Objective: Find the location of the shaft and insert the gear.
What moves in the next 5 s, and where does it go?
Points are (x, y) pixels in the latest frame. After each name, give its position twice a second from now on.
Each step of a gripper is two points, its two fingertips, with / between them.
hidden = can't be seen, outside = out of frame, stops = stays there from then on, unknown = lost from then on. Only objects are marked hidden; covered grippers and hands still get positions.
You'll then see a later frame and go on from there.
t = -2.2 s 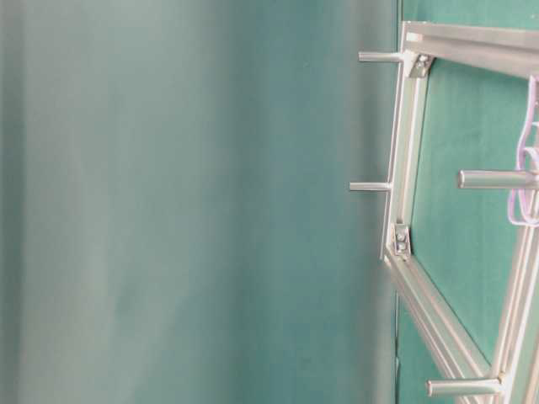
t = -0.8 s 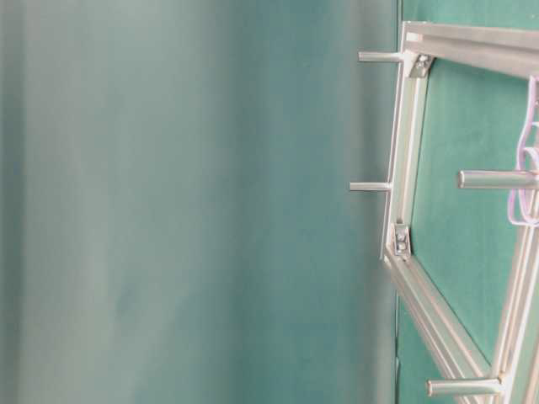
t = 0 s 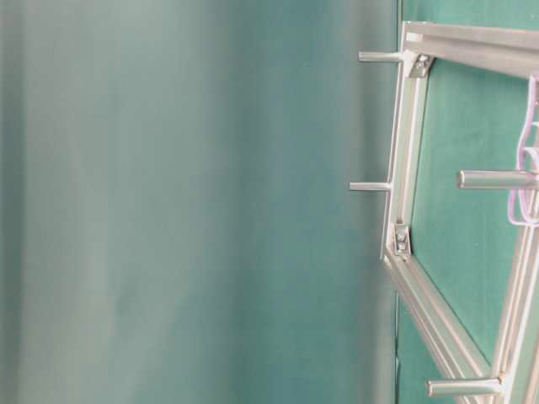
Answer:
large blue plastic gear: hidden hidden hidden hidden (443, 19) (421, 93) (425, 125) (439, 144) (456, 154) (472, 165) (472, 210)
black robot gripper: outside outside outside outside outside (415, 92)/(395, 99) (419, 127)/(399, 130) (434, 148)/(413, 148) (452, 154)/(428, 156) (468, 163)/(443, 166) (470, 213)/(443, 210)

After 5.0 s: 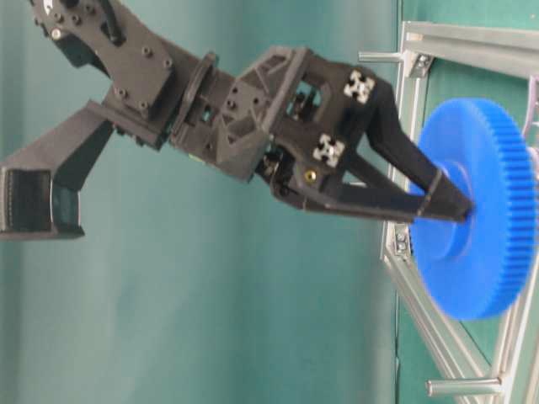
large blue plastic gear: (472, 209) (459, 212) (443, 198) (446, 190) (458, 186) (461, 179) (461, 178) (461, 178) (464, 178) (472, 178) (491, 175)
black robot gripper: (471, 211)/(443, 209) (454, 218)/(429, 213) (437, 206)/(415, 201) (441, 196)/(418, 193) (454, 190)/(430, 188) (458, 182)/(433, 181) (458, 179)/(434, 178) (458, 179)/(434, 178) (461, 180)/(436, 179) (470, 180)/(444, 179) (493, 178)/(465, 177)

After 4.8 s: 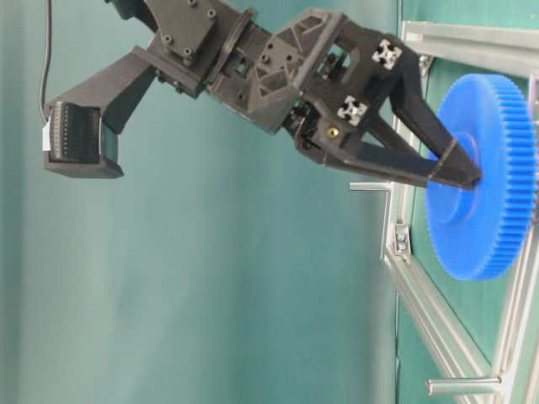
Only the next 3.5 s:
large blue plastic gear: (480, 177) (509, 173) (516, 173) stops
black robot gripper: (478, 179)/(452, 178) (519, 175)/(486, 175) (520, 179)/(482, 179) (479, 180)/(441, 180) (419, 168)/(387, 171) (410, 132)/(379, 143) (400, 62)/(370, 85) (384, 15)/(357, 47)

